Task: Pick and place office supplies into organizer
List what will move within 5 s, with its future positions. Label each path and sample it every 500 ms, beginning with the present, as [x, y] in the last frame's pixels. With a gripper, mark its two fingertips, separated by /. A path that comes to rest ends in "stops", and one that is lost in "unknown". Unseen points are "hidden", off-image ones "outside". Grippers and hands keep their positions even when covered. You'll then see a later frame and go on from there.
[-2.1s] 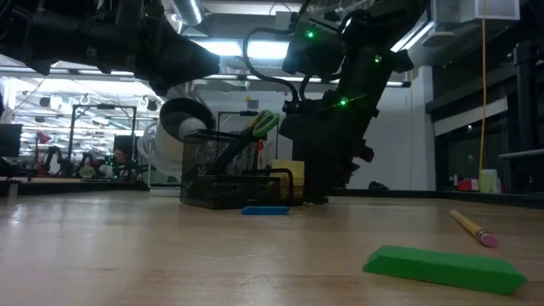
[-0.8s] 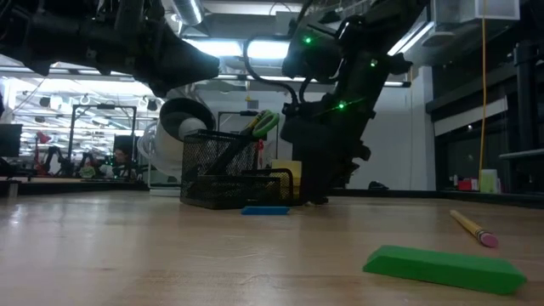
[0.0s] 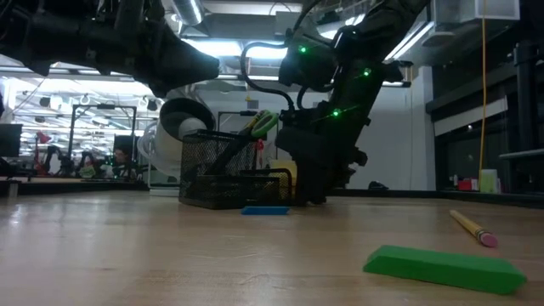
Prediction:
robot's left gripper: [218, 72]/[219, 65] [218, 72]/[219, 65] [218, 72]/[219, 65] [218, 72]/[219, 64] [218, 72]/[219, 65] [218, 65]/[218, 58] [206, 58]/[204, 51] stops
robot's right gripper: [298, 207]/[313, 204] [302, 207]/[313, 206] [305, 208]/[313, 207] [308, 209]/[312, 208] [318, 197]/[323, 195] [294, 171]/[299, 171] [255, 143]/[260, 144] [243, 146]/[249, 147] [244, 154]/[250, 155] stops

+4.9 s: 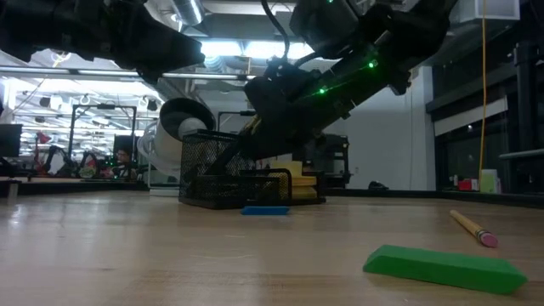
blue eraser: [265, 210] [265, 210] [265, 210] [265, 210] [265, 210] [263, 208] [261, 205] [264, 191] [273, 158] [254, 108] [241, 136]
yellow pencil: [228, 151] [228, 151] [228, 151] [228, 151] [228, 151] [228, 151] [228, 151] [228, 151] [228, 151] [228, 151] [216, 141]
robot's left gripper: [204, 56]/[202, 49] [204, 56]/[202, 49] [203, 55]/[201, 47] [202, 41]/[197, 32] [202, 45]/[198, 36] [200, 55]/[197, 47] [200, 55]/[197, 48] [200, 54]/[196, 46] [200, 52]/[195, 45] stops
robot's right gripper: [243, 156]/[248, 157] [240, 157]/[247, 159] [228, 138]/[236, 141] [258, 111]/[255, 118] [266, 175]/[262, 178] [261, 209]/[257, 208] [265, 228]/[262, 224] [267, 228]/[266, 227] [274, 173]/[273, 174] [249, 103]/[248, 104] [234, 141]/[234, 141]

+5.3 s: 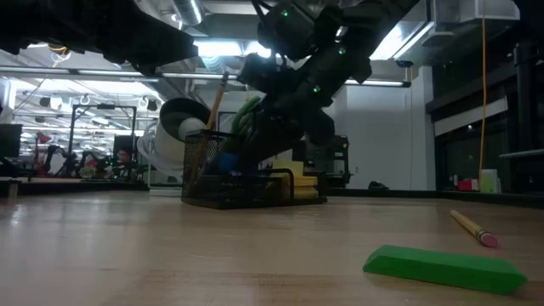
blue eraser: [236, 165] [235, 165] [230, 180] hidden hidden hidden hidden hidden hidden hidden hidden
yellow pencil: [207, 133] [213, 135] [217, 140] [225, 147] [233, 153] stops
robot's left gripper: [198, 50]/[193, 43] [198, 50]/[193, 43] [198, 50]/[193, 43] [198, 50]/[193, 42] [197, 47]/[192, 40] [198, 43]/[193, 34] [194, 49]/[188, 39] [218, 38]/[214, 28] [233, 36]/[229, 25] [229, 30]/[223, 16] [229, 30]/[223, 16]
robot's right gripper: [235, 167]/[235, 167] [235, 167]/[235, 166] [240, 170]/[240, 167] [243, 143]/[243, 141] [293, 93]/[291, 94] [376, 67]/[374, 68] [446, 124]/[436, 128] [481, 126]/[449, 128] [494, 174]/[460, 172] [477, 205]/[446, 200] [468, 220]/[441, 215]

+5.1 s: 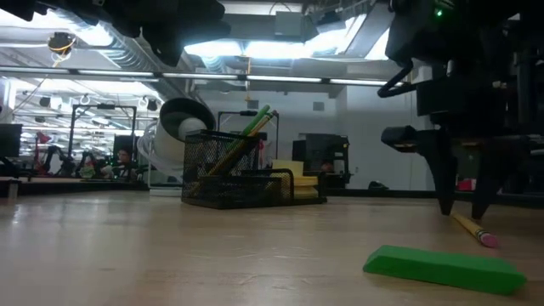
yellow pencil: [472, 228] [473, 228] [473, 228] [461, 226] [434, 224] [421, 222] [389, 175] [379, 91] [363, 3] [351, 8] [345, 7]
robot's left gripper: [229, 30]/[223, 16] [230, 34]/[226, 20] [230, 34]/[226, 20] [230, 34]/[226, 20] [230, 34]/[226, 20] [230, 34]/[226, 20] [231, 31]/[227, 16] [231, 30]/[227, 16] outside outside outside
robot's right gripper: [473, 221]/[445, 216] [480, 236]/[454, 232] [476, 236]/[451, 231] [481, 237]/[455, 233] [479, 236]/[467, 235] [463, 224]/[455, 223] [433, 186]/[426, 186] [411, 108]/[404, 110] outside outside outside

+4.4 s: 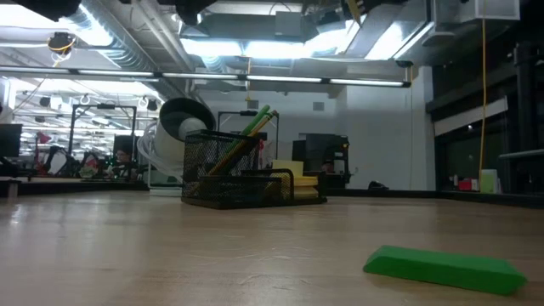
yellow pencil: [353, 9] [346, 7] [344, 6] [343, 6] [343, 6] [343, 6] [343, 6] [343, 6] [343, 6] [334, 5] [292, 6]
robot's right gripper: outside outside outside outside outside outside outside outside outside outside [333, 1]/[323, 12]

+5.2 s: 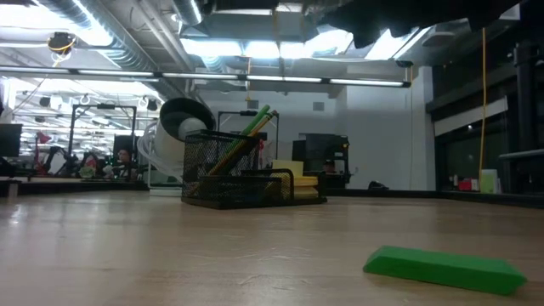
yellow pencil: [275, 7] [222, 41] [216, 76] [219, 124] [229, 130] [241, 149] stops
black mesh desk organizer: [243, 175] [243, 175] [243, 175] [246, 175] [258, 175] stops
yellow sticky note pad: [296, 181] [296, 181] [296, 181] [298, 181] [308, 181] stops
green-handled scissors: [239, 143] [239, 143] [239, 143] [242, 143] [252, 143] stops
yellow pencil: [233, 153] [233, 153] [233, 153] [236, 153] [246, 153] stops
robot's left gripper: [278, 2]/[278, 2] [226, 38]/[227, 37] [218, 75]/[219, 75] [225, 115]/[225, 115] [230, 120]/[232, 120] [230, 118]/[235, 116] [229, 29]/[231, 25] [213, 28]/[213, 28] [193, 10]/[193, 10] outside outside
robot's right gripper: [335, 14]/[329, 20] [335, 26]/[335, 26] [336, 28]/[336, 29] [337, 31]/[336, 31] [337, 33]/[337, 33] [337, 33]/[337, 33] [338, 34]/[337, 35] [335, 42]/[334, 42] [373, 37]/[373, 37] outside [484, 29]/[483, 29]

